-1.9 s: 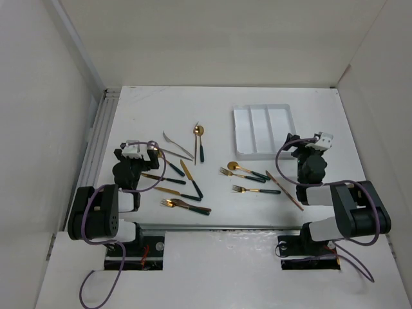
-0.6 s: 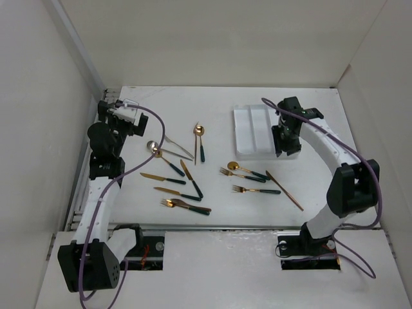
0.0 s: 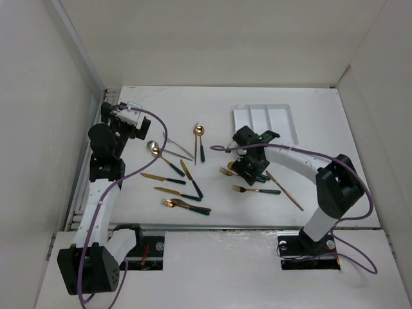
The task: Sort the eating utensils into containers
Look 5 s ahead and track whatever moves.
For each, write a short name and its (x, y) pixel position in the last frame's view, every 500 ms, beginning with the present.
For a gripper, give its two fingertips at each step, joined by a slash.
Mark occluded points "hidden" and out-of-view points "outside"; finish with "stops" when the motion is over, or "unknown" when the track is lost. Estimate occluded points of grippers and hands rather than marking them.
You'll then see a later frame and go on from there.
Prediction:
gold fork with green handle: (256, 191) (256, 191) (256, 191) (255, 185) (240, 175) (264, 105) (259, 113) (244, 127) stops
robot's left gripper: (118, 105)/(145, 116) (116, 106)/(143, 117) (116, 106)/(142, 117) (116, 108)/(142, 119) (117, 110)/(143, 122) (118, 114)/(144, 125) (123, 117)/(148, 126) (123, 118)/(148, 127) (126, 122)/(150, 130) stops
robot's right gripper: (250, 185)/(258, 174) (257, 195)/(262, 184) (262, 195)/(266, 188) (263, 191)/(264, 190) (245, 180)/(246, 179) (262, 111)/(263, 111) (257, 120)/(258, 120) (241, 131)/(246, 131) (248, 135)/(261, 134) (272, 176)/(284, 169) (281, 191)/(291, 182)

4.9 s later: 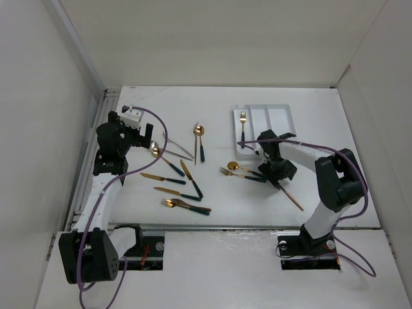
copper knife: (284, 190) (287, 191) (285, 191) (273, 187) (270, 186) (271, 185) (271, 185) (263, 181) (260, 175) (262, 144) (263, 123)
robot's left gripper: (126, 121)/(150, 129) (125, 121)/(149, 129) (123, 120)/(147, 129) (123, 120)/(147, 129) (122, 120)/(147, 129) (122, 120)/(147, 129) (122, 121)/(146, 129) (122, 121)/(146, 129) (122, 121)/(146, 130) (122, 121)/(146, 130) (119, 126)/(144, 131)
robot's right gripper: (280, 188)/(290, 180) (285, 190)/(287, 188) (285, 190)/(285, 190) (270, 186)/(271, 185) (267, 185)/(271, 180) (267, 189)/(271, 184) (270, 186)/(270, 186) (263, 181)/(263, 181) (258, 175)/(258, 175) (261, 153)/(261, 153) (264, 107)/(264, 107)

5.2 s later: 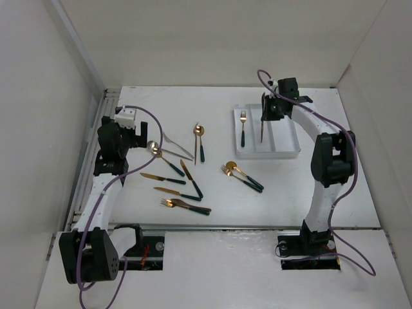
copper knife: (263, 118) (264, 131) (261, 133) stops
gold spoon with green handle: (244, 175) (244, 175) (244, 175) (244, 175) (244, 176) (245, 177) (260, 153) (278, 123) (279, 128) stops
robot's left gripper: (118, 127)/(143, 131) (118, 127)/(143, 129) (119, 130)/(144, 129) (118, 134)/(143, 133) (117, 138)/(142, 137) (114, 137)/(140, 135) (114, 141)/(139, 139) (112, 142)/(137, 139) (118, 143)/(142, 143) (118, 135)/(143, 141) (117, 142)/(142, 145)
robot's right gripper: (262, 119)/(262, 119) (260, 130)/(265, 130) (242, 149)/(248, 146) (242, 173)/(246, 171) (246, 180)/(250, 177) (248, 181)/(249, 180) (242, 165)/(243, 165) (280, 120)/(281, 119) (279, 130)/(285, 130) (255, 135)/(264, 132) (236, 189)/(245, 185)

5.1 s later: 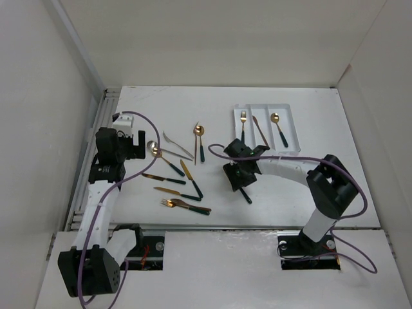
gold fork with green handle: (238, 183) (231, 186) (235, 126) (244, 126) stops
gold spoon with green handle: (167, 162) (167, 162) (167, 162) (167, 162) (167, 162) (167, 162) (167, 163) (166, 162) (165, 142) (172, 93) (188, 88)
robot's left gripper: (116, 142)/(142, 144) (115, 145)/(141, 147) (123, 144)/(146, 148) (132, 144)/(153, 145) (142, 148)/(160, 145) (158, 163)/(175, 160) (166, 169)/(174, 167) (167, 169)/(170, 168) (164, 155)/(167, 154) (171, 101)/(174, 101) (189, 97)/(192, 98)
robot's right gripper: (234, 190)/(243, 186) (233, 189)/(233, 189) (240, 122)/(240, 122) (244, 129)/(244, 129) (240, 127)/(248, 127) (242, 127)/(250, 126) (246, 133)/(255, 132) (250, 131)/(259, 130) (243, 128)/(251, 126) (205, 123)/(221, 110) (185, 126)/(198, 114)

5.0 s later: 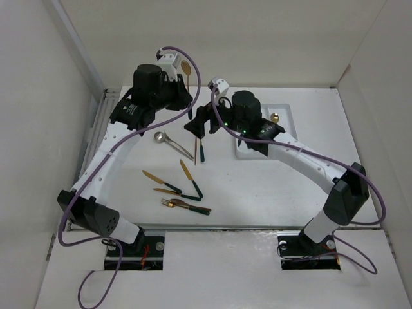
gold spoon with green handle: (189, 88) (190, 91) (205, 94) (276, 109) (282, 128) (276, 131) stops
gold spoon with green handle: (201, 143) (201, 143) (201, 143) (201, 143) (201, 143) (201, 143) (201, 143) (202, 143) (203, 143) (215, 133) (270, 96)
robot's left gripper: (189, 97)/(192, 98) (190, 101)/(193, 101) (178, 103)/(202, 103) (158, 109)/(183, 108) (155, 116)/(180, 115) (153, 122)/(176, 119) (147, 135)/(169, 129) (146, 135)/(168, 129) (144, 135)/(166, 129) (142, 135)/(164, 128) (146, 130)/(165, 126)
robot's right gripper: (184, 125)/(198, 114) (185, 117)/(189, 114) (200, 112)/(202, 111) (274, 124)/(276, 124) (282, 146)/(284, 146) (275, 136)/(285, 135) (204, 130)/(213, 127) (199, 147)/(206, 145) (204, 148)/(206, 147) (208, 146)/(210, 146) (279, 97)/(280, 98)

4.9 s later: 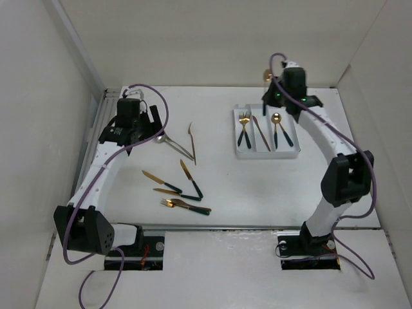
gold spoon with green handle: (266, 91) (282, 116) (282, 131) stops
copper fork: (192, 143) (192, 143) (192, 143) (192, 143) (193, 143) (195, 142) (199, 134) (215, 115) (241, 107) (245, 121) (244, 131)
robot's left gripper: (143, 134)/(162, 129) (176, 122)/(194, 123) (188, 132)/(202, 133) (193, 141)/(203, 142) (192, 141)/(200, 142) (197, 140)/(198, 140) (199, 137)/(200, 137) (212, 112)/(213, 112) (245, 108)/(246, 108) (245, 118)/(248, 116) (242, 121)/(247, 117)
robot's right gripper: (262, 99)/(263, 99) (280, 130)/(281, 130) (279, 131)/(287, 131) (284, 118)/(293, 118) (285, 119)/(295, 119) (289, 115)/(299, 115) (290, 114)/(300, 114) (284, 112)/(293, 113) (284, 108)/(294, 109) (287, 110)/(297, 110) (290, 111)/(301, 110)

